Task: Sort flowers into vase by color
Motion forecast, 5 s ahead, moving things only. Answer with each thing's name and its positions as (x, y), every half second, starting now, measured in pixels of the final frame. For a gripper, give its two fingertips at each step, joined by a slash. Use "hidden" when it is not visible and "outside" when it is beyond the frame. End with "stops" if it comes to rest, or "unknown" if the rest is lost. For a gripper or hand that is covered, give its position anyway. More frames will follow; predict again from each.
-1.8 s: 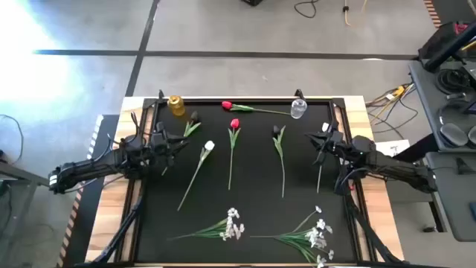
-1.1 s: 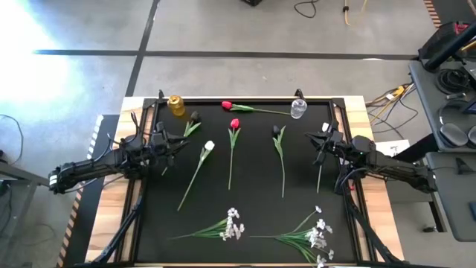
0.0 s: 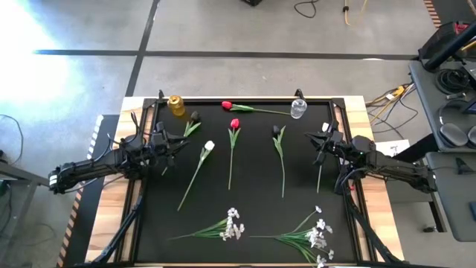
black tulip: (280, 157) (280, 157) (280, 157) (280, 157) (280, 157) (277, 157) (275, 158) (274, 157) (277, 156) (285, 138) (299, 96)
robot's right gripper: (303, 135)/(303, 135) (304, 133)/(304, 133) (304, 130)/(304, 130) (296, 128)/(296, 128) (282, 141)/(282, 141) (279, 142)/(281, 141) (276, 143)/(280, 141) (274, 139)/(278, 138) (273, 143)/(277, 142) (273, 136)/(273, 136) (292, 80)/(292, 80)

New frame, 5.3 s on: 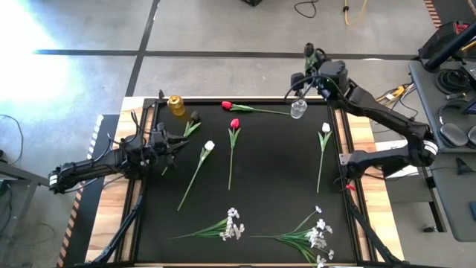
black tulip: (307, 71) (306, 67) (305, 68) (306, 70) (306, 77) (306, 82) (307, 86) stops
clear glass vase: (298, 109) (298, 109) (302, 114) (302, 114) (302, 114) (303, 116) (305, 119) stops
robot's left gripper: (188, 139)/(189, 142) (188, 139)/(189, 142) (188, 139)/(189, 142) (188, 139)/(189, 142) (188, 139)/(189, 142) (188, 139)/(189, 142) (188, 139)/(189, 142) (188, 139)/(189, 142) (187, 135)/(188, 137) (189, 137)/(189, 138) (193, 149)/(193, 149)
robot's right gripper: (308, 62)/(308, 62) (306, 56)/(306, 56) (304, 55)/(305, 55) (306, 58)/(306, 58) (305, 69)/(305, 69) (307, 78)/(308, 78) (307, 81)/(308, 80) (305, 90)/(310, 88) (307, 89)/(308, 89) (296, 99)/(296, 99) (300, 98)/(300, 98)

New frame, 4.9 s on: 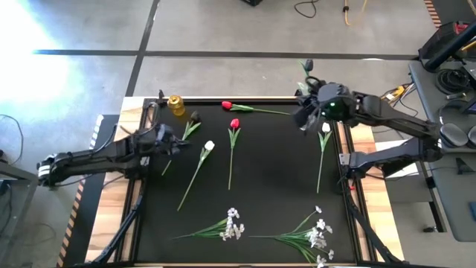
white tulip: (197, 171) (197, 171) (197, 171) (196, 165) (194, 159) (182, 110) (162, 67) (161, 57) (161, 62) (161, 67) (165, 77)
robot's left gripper: (193, 145)/(193, 145) (196, 152)/(196, 152) (201, 155)/(204, 158) (203, 158)/(205, 160) (204, 145)/(204, 145) (183, 95)/(183, 95) (160, 56)/(160, 56) (160, 46)/(160, 46) (161, 51)/(161, 51) (159, 55)/(159, 55) (163, 67)/(163, 67)

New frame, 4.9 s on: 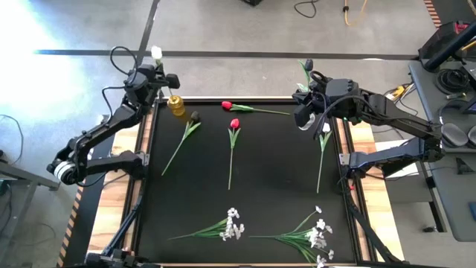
red tulip: (233, 150) (233, 150) (233, 150) (233, 150) (233, 150) (233, 150) (233, 150) (233, 150) (233, 150) (233, 150) (235, 140)
robot's left gripper: (162, 65)/(162, 65) (165, 71)/(165, 71) (165, 73)/(170, 74) (162, 75)/(171, 77) (162, 78)/(171, 81) (165, 89)/(172, 92) (190, 116)/(191, 117) (207, 132)/(207, 132) (226, 135)/(227, 135) (230, 136)/(235, 138) (234, 135)/(237, 136)
robot's right gripper: (293, 96)/(293, 96) (292, 94)/(292, 94) (292, 94)/(292, 94) (292, 94)/(292, 94) (292, 94)/(292, 94) (292, 96)/(292, 96) (291, 122)/(291, 122) (283, 138)/(283, 138) (282, 134)/(282, 134) (284, 133)/(284, 133) (288, 131)/(288, 131)

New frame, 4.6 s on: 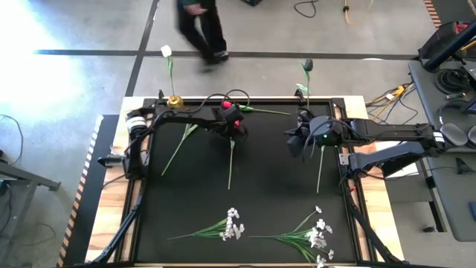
red tulip: (233, 150) (236, 138) (239, 126) (238, 121) (233, 122) (231, 123) (250, 115) (281, 103) (307, 93) (311, 93) (314, 94)
robot's left gripper: (232, 136)/(237, 138) (235, 134)/(236, 134) (242, 116)/(242, 116) (243, 109)/(243, 109) (234, 112)/(234, 112) (232, 114)/(232, 114) stops
robot's right gripper: (285, 133)/(285, 133) (288, 131)/(288, 131) (285, 130)/(285, 130) (259, 130)/(259, 130) (236, 125)/(238, 121) (226, 122)/(228, 119) (229, 119)/(230, 119) (260, 100)/(260, 100) (308, 84)/(309, 84) (316, 83)/(316, 82) (315, 84)/(315, 84)

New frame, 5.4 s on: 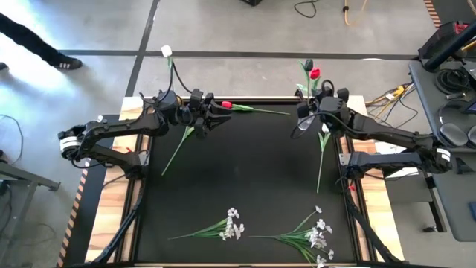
robot's left gripper: (233, 112)/(232, 117) (233, 112)/(232, 117) (233, 112)/(232, 117) (233, 112)/(232, 117) (233, 113)/(232, 118) (233, 118)/(232, 123) (223, 147)/(223, 147) (210, 195)/(210, 195) (203, 227)/(203, 227) (206, 231)/(206, 240) (207, 233)/(208, 238)
robot's right gripper: (313, 89)/(313, 89) (316, 93)/(316, 93) (314, 95)/(317, 94) (315, 92)/(320, 91) (312, 95)/(321, 93) (316, 96)/(325, 93) (317, 106)/(317, 106) (315, 112)/(315, 112) stops

